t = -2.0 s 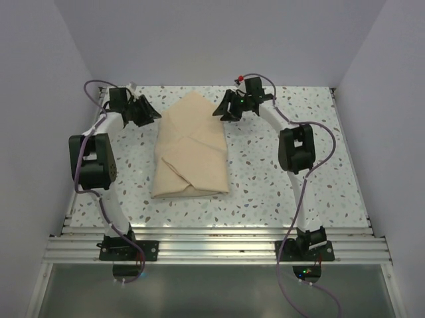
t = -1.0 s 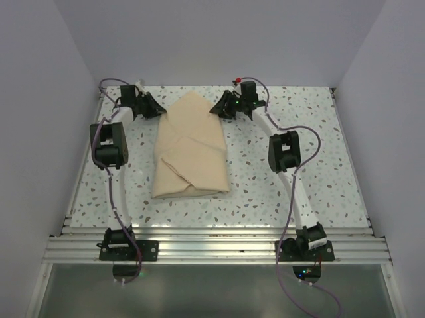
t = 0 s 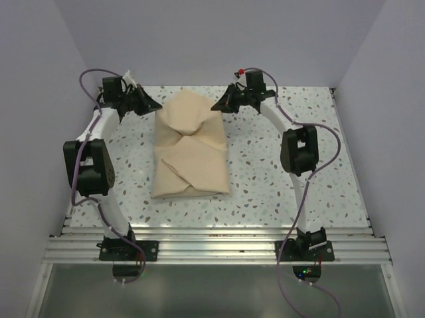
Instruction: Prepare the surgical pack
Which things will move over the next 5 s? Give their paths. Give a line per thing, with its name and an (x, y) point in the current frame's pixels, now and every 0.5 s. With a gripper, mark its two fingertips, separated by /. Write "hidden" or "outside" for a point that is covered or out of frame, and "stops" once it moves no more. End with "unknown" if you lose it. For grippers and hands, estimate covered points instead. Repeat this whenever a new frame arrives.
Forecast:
beige cloth-wrapped surgical pack: (191, 148) (191, 159) (192, 170) (192, 177) (192, 180) (193, 181) (193, 181) (193, 181) (193, 178) (197, 169) (201, 157)
robot's left gripper: (161, 106)/(161, 106) (159, 128)/(159, 128) (158, 155)/(158, 155) (158, 167)/(158, 167) (152, 171)/(157, 168) (144, 167)/(145, 166) (158, 191)/(158, 191) (148, 179)/(148, 179) (157, 183)/(157, 183) (168, 176)/(168, 176) (165, 169)/(168, 167)
robot's right gripper: (212, 110)/(212, 110) (218, 134)/(218, 134) (219, 159)/(220, 159) (220, 176)/(221, 176) (219, 185)/(226, 185) (202, 153)/(216, 151) (204, 154)/(219, 154) (245, 177)/(249, 178) (235, 196)/(237, 197) (228, 164)/(231, 165) (231, 136)/(245, 139)

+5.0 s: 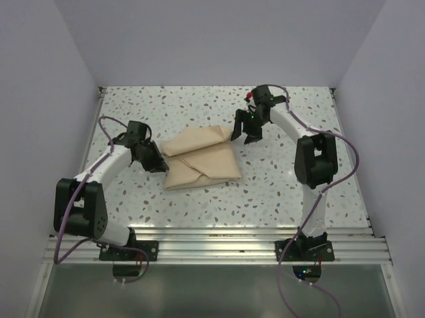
beige cloth-wrapped surgical pack: (201, 158) (203, 153) (200, 145) (200, 145) (200, 145) (200, 145) (199, 142) (201, 151) (203, 160) (203, 165) (204, 166)
robot's left gripper: (166, 170)/(168, 168) (159, 166)/(163, 164) (157, 120)/(163, 116) (157, 119)/(164, 114) (161, 112)/(166, 108) (167, 108)/(167, 108) (165, 96)/(165, 96) (163, 122)/(163, 122) (169, 154)/(169, 154) (168, 161)/(170, 159) (168, 162)/(169, 161)
robot's right gripper: (232, 140)/(244, 143) (226, 117)/(241, 119) (216, 110)/(231, 116) (217, 109)/(229, 115) (214, 106)/(223, 112) (214, 110)/(214, 110) (217, 103)/(218, 104) (220, 121)/(221, 121) (226, 147)/(227, 148) (225, 164)/(233, 166) (216, 133)/(227, 135)

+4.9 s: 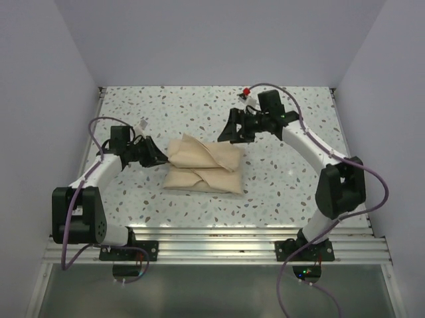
beige cloth-wrapped surgical pack: (204, 166) (204, 166) (204, 166) (204, 167) (205, 170) (206, 173) (206, 177) (207, 177) (207, 177) (206, 176) (200, 163)
robot's left gripper: (168, 161)/(169, 160) (168, 169)/(170, 168) (167, 170)/(170, 168) (156, 175)/(161, 172) (153, 170)/(158, 167) (154, 166)/(159, 163) (168, 154)/(168, 154) (171, 176)/(171, 176) (159, 165)/(164, 164) (162, 161)/(169, 161) (190, 161)/(198, 166)
robot's right gripper: (219, 140)/(230, 142) (194, 135)/(207, 138) (191, 151)/(201, 149) (199, 154)/(199, 154) (208, 191)/(209, 190) (211, 203)/(222, 199) (230, 168)/(232, 169) (244, 184)/(245, 184) (253, 197)/(254, 198) (240, 196)/(241, 197) (235, 159)/(239, 163)

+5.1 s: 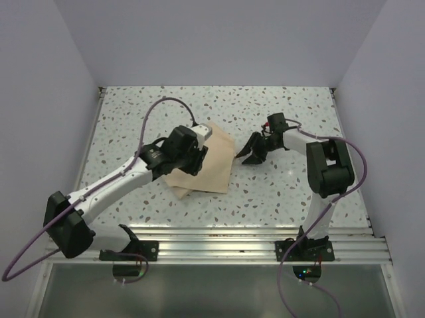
robot's left gripper: (192, 163)/(201, 168) (190, 172)/(201, 180) (189, 177)/(200, 187) (188, 179)/(193, 183) (194, 178)/(194, 178) (198, 177)/(199, 177) (201, 173)/(201, 173) (201, 172)/(202, 172) (203, 175)/(203, 176) (201, 178)/(203, 179) (201, 179)/(203, 180)
robot's right gripper: (237, 157)/(242, 163) (251, 173)/(263, 183) (245, 177)/(257, 186) (235, 179)/(248, 188) (229, 175)/(234, 179) (215, 171)/(216, 172) (201, 159)/(201, 159) (196, 159)/(197, 160) (212, 158)/(216, 162) (220, 145)/(232, 155) (208, 141)/(218, 154)

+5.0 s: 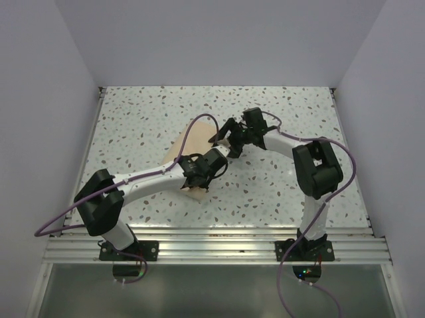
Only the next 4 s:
beige cloth-wrapped surgical pack: (196, 159) (196, 159) (197, 161) (205, 164) (209, 164) (209, 158) (210, 153) (211, 150) (212, 147)
robot's left gripper: (201, 179)/(203, 180) (201, 179)/(203, 180) (201, 183)/(202, 183) (198, 180)/(206, 185) (213, 184)/(214, 185) (208, 195)/(209, 196) (199, 176)/(200, 176) (188, 184)/(191, 184) (177, 172)/(192, 171)
robot's right gripper: (209, 142)/(219, 154) (208, 142)/(213, 148) (221, 153)/(221, 153) (228, 160)/(238, 165) (233, 149)/(235, 150) (233, 161)/(233, 161) (234, 156)/(235, 157) (239, 154)/(244, 157) (244, 176)/(262, 183)

